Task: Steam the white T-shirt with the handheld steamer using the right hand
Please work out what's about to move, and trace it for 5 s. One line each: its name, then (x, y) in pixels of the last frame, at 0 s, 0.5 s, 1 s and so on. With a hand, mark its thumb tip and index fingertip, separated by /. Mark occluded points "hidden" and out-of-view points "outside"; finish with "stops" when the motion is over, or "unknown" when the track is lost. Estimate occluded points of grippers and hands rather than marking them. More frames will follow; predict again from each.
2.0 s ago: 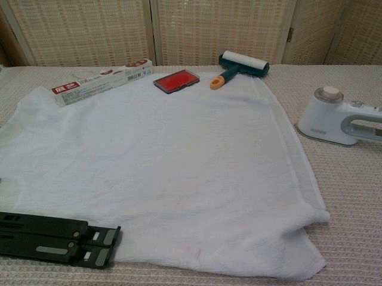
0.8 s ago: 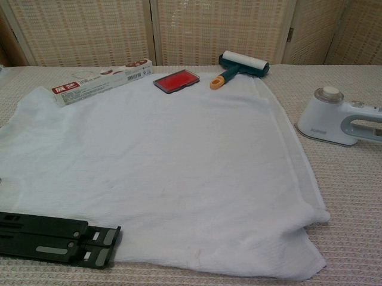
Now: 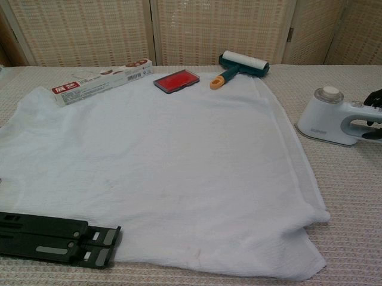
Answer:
white handheld steamer: (345, 120) (345, 120) (339, 120) (324, 104) (296, 92) (251, 102) (221, 119) (218, 129) (250, 120) (229, 131) (225, 157)
left robot hand: outside outside outside outside (41, 117)/(71, 89) (91, 147)/(112, 134) (90, 165)/(109, 150) (91, 172)/(110, 154) (91, 172)/(111, 153) (90, 170)/(110, 151) (89, 170)/(108, 150)
right robot hand: (362, 135)/(364, 105) (355, 124)/(357, 101) (351, 126)/(350, 104) (340, 109)/(335, 85) (309, 95)/(297, 68) (263, 103)/(251, 79) (231, 121)/(219, 98) (232, 132)/(219, 108) (264, 122)/(252, 99) (242, 132)/(229, 108) (240, 155)/(224, 131)

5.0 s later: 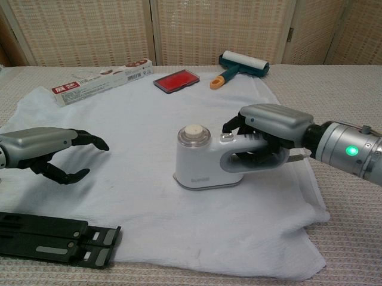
white handheld steamer: (225, 157) (254, 191) (309, 207) (282, 147) (249, 145) (264, 129) (251, 116) (245, 113) (252, 110) (254, 118) (260, 139)
left robot hand: (89, 170)/(108, 150) (92, 170)/(111, 150) (94, 170)/(113, 150) (95, 169)/(114, 149) (94, 171)/(114, 151) (96, 172)/(116, 152) (95, 170)/(114, 149) (93, 169)/(112, 149) (92, 170)/(112, 150) (94, 171)/(113, 151) (97, 172)/(117, 151)
right robot hand: (240, 155)/(224, 131) (278, 189)/(255, 165) (340, 208)/(310, 179) (306, 150)/(285, 123) (268, 144)/(251, 121) (280, 130)/(267, 108) (268, 115)/(254, 93) (261, 113)/(249, 92) (265, 112)/(255, 92) (266, 121)/(255, 98) (275, 141)/(261, 118)

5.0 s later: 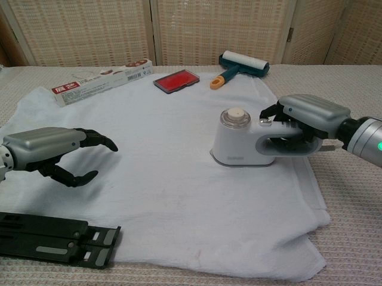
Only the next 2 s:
white handheld steamer: (260, 139) (288, 133) (350, 118) (365, 129) (365, 129)
left robot hand: (97, 172)/(117, 151) (100, 169)/(119, 142) (84, 138)/(99, 106) (65, 127)/(77, 97) (50, 116)/(59, 82)
right robot hand: (275, 141)/(261, 118) (303, 136)/(289, 111) (366, 123)/(358, 98) (380, 133)/(374, 110) outside

